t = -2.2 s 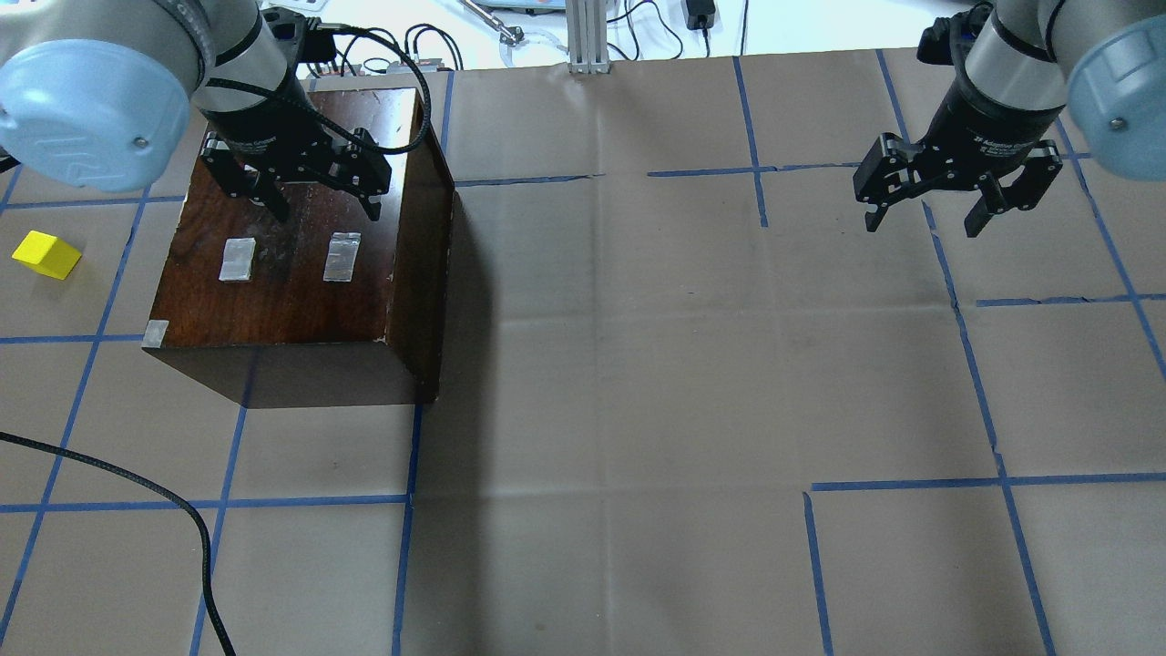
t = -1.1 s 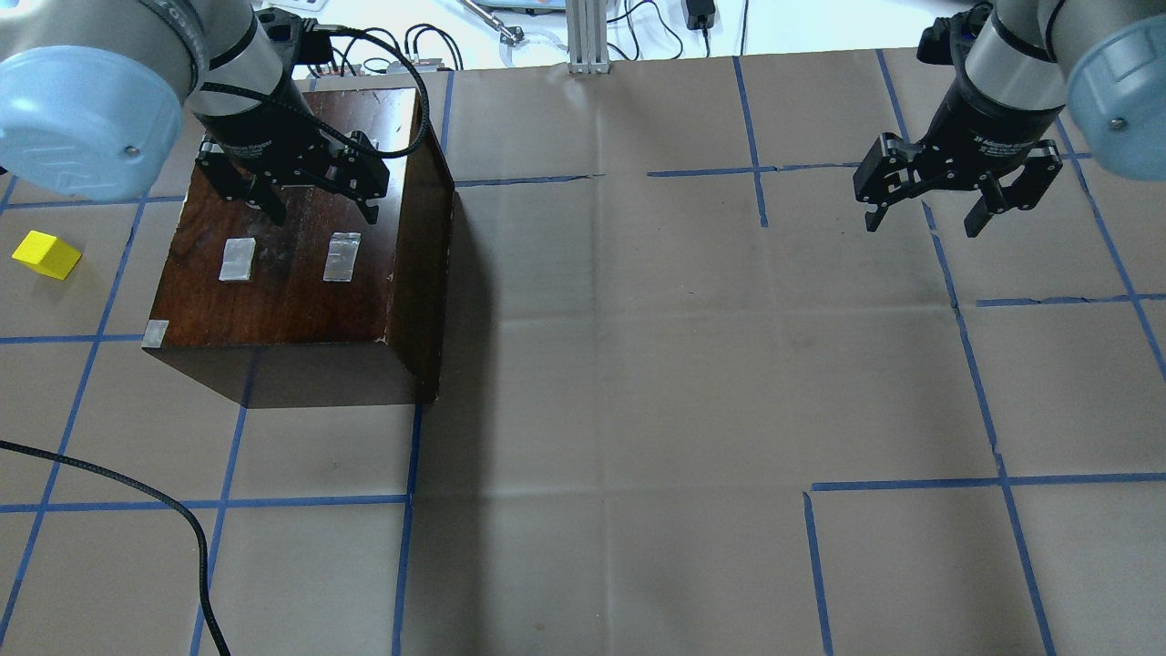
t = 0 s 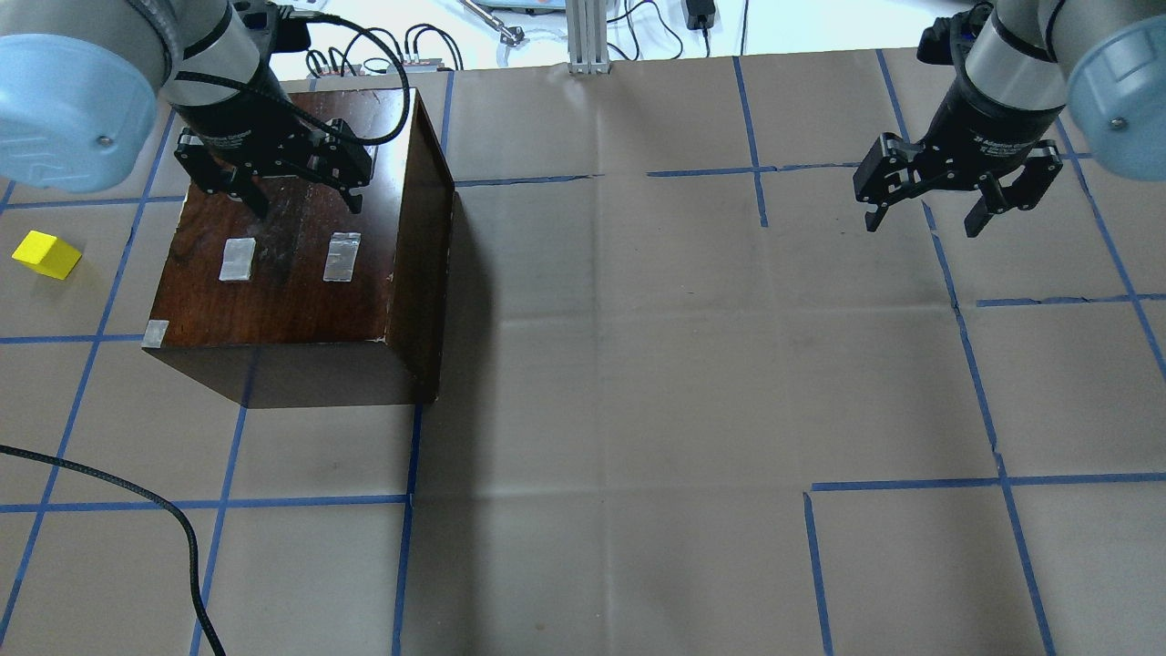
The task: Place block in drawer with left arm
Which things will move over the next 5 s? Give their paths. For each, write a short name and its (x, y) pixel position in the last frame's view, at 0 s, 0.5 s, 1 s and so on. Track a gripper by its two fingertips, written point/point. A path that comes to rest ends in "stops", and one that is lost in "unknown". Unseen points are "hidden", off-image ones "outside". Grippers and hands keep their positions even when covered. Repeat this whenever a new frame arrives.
robot's left gripper: (268, 210)/(352, 205) (164, 204)/(246, 193) (86, 220)/(161, 207) (85, 236)/(151, 216) (102, 242)/(161, 222) (130, 240)/(181, 223) (137, 242)/(187, 226) (140, 246)/(189, 230) (140, 247)/(189, 232) (133, 249)/(182, 236) (116, 258)/(167, 248)

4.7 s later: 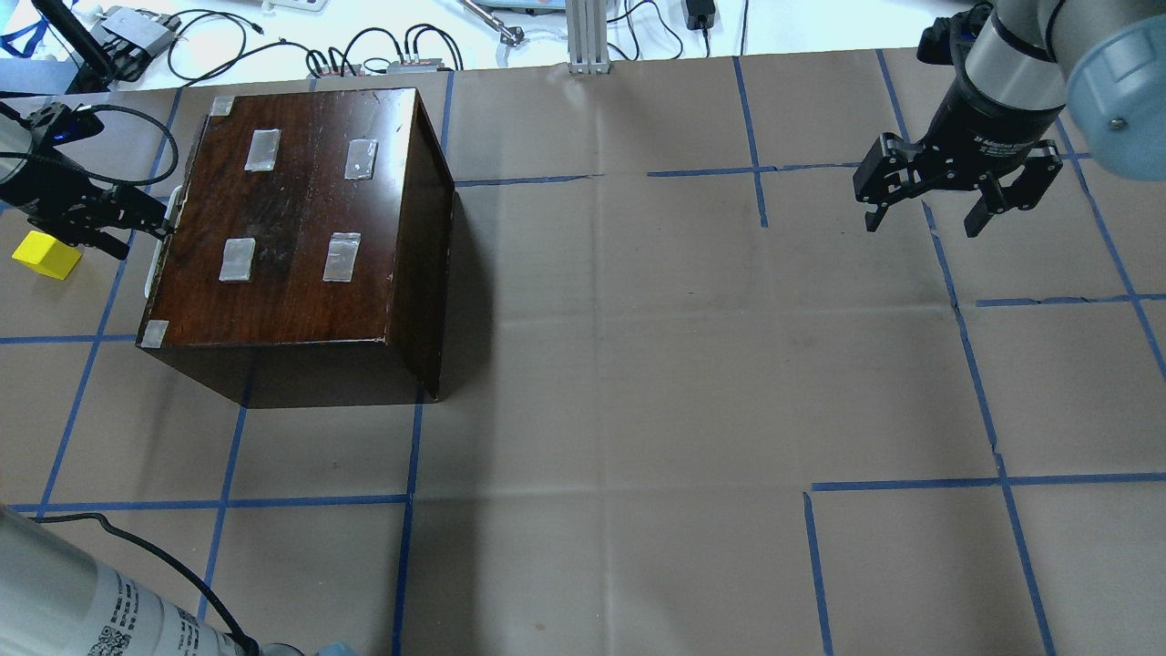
wooden drawer: (257, 242) (243, 243) (227, 244) (215, 246) (201, 247) (190, 248) (181, 249) (172, 250) (167, 250) stops
robot's left gripper: (129, 253)/(178, 241) (108, 257)/(161, 248) (88, 265)/(141, 255) (70, 268)/(125, 258) (57, 269)/(113, 260) (43, 274)/(101, 266) (33, 276)/(91, 269) (23, 275)/(82, 268) (15, 274)/(75, 267) outside/(54, 262) outside/(16, 233)

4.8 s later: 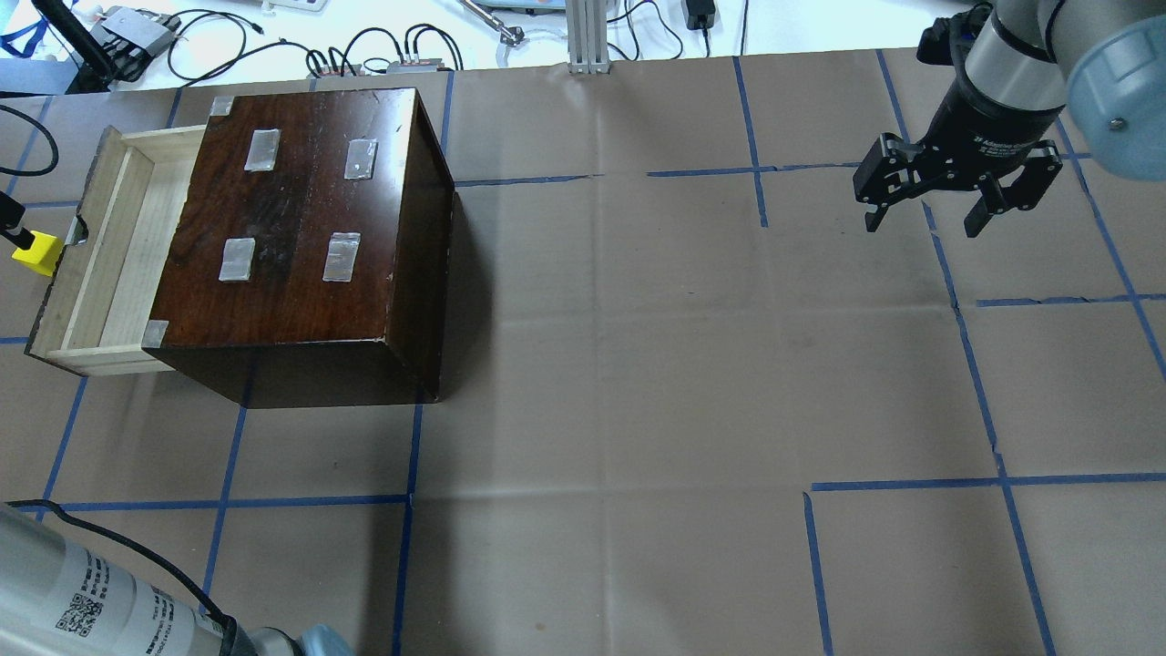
yellow block: (47, 255) (47, 255) (47, 255) (47, 255) (47, 255) (44, 256) (36, 255) (22, 251) (9, 246) (23, 245) (69, 247)
robot's left gripper: outside/(28, 245) outside/(15, 219) outside/(38, 228) (7, 233)/(49, 248) (22, 245)/(62, 258) (30, 251)/(64, 259) (30, 254)/(55, 260) outside outside (3, 247)/(45, 246) (62, 250)/(101, 250)

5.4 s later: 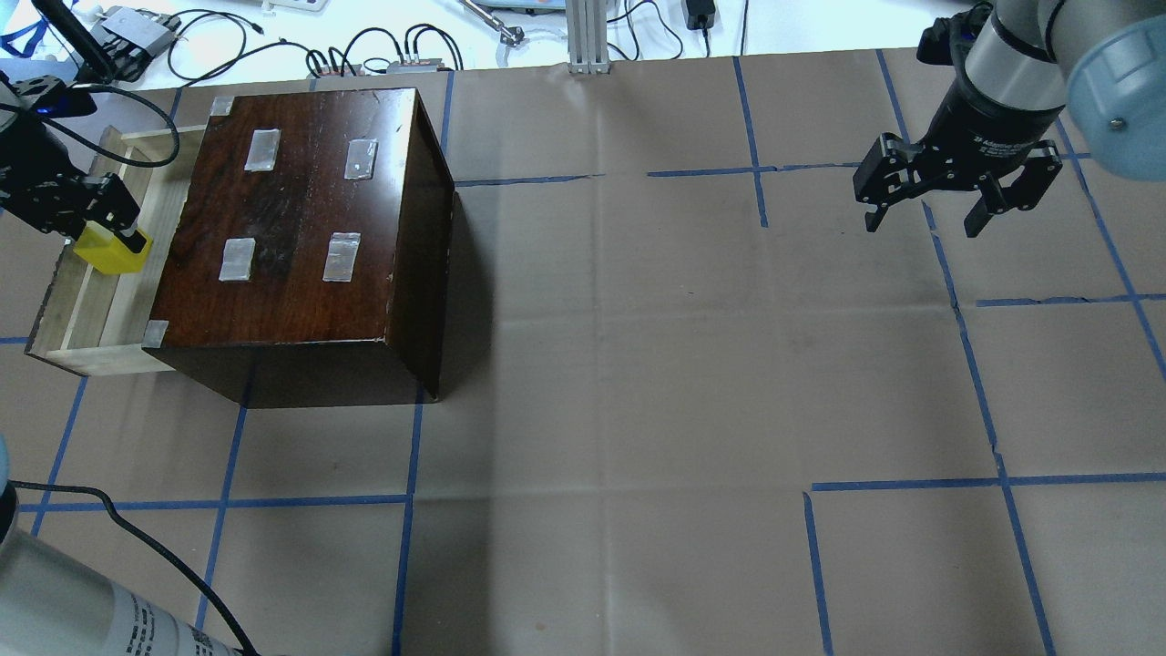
yellow block: (113, 248) (136, 250) stops
robot's left gripper: (100, 250)/(136, 247) (131, 252)/(166, 249) (137, 254)/(171, 251) (134, 246)/(169, 244) (127, 241)/(170, 238) (94, 220)/(149, 216) (79, 202)/(153, 194) (169, 180)/(252, 170) (218, 184)/(303, 171) (222, 187)/(307, 173) (239, 186)/(325, 173)

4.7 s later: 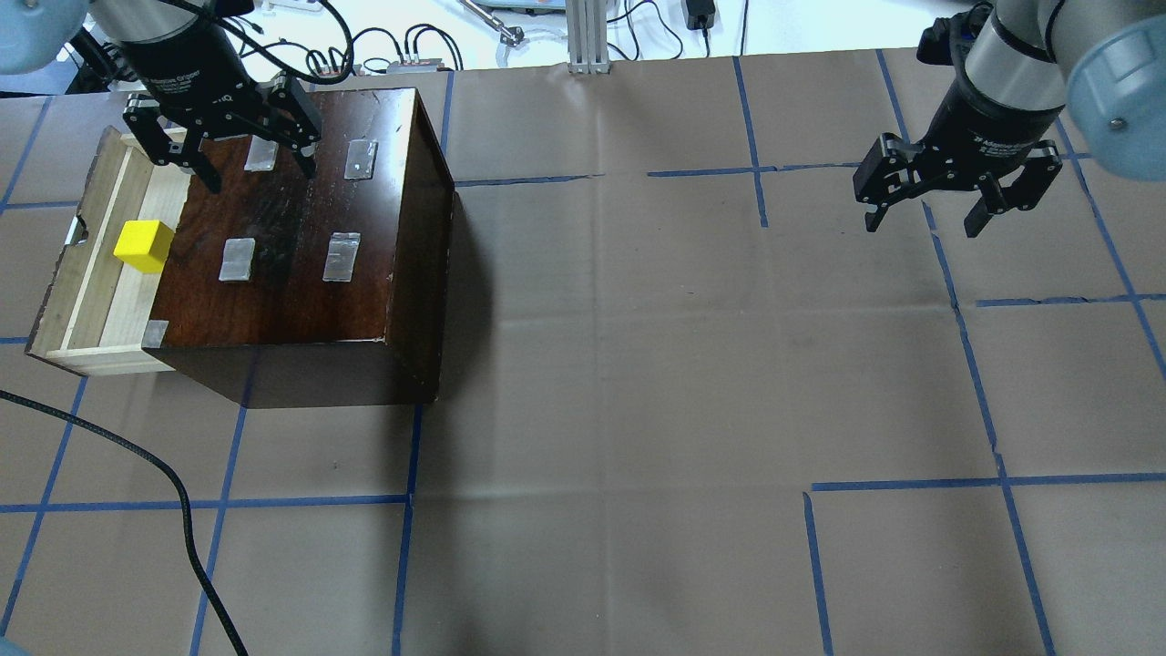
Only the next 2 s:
robot's left gripper: (222, 187)/(307, 173) (261, 185)/(347, 174) (291, 207)/(378, 199) (285, 242)/(372, 233) (294, 240)/(379, 231)

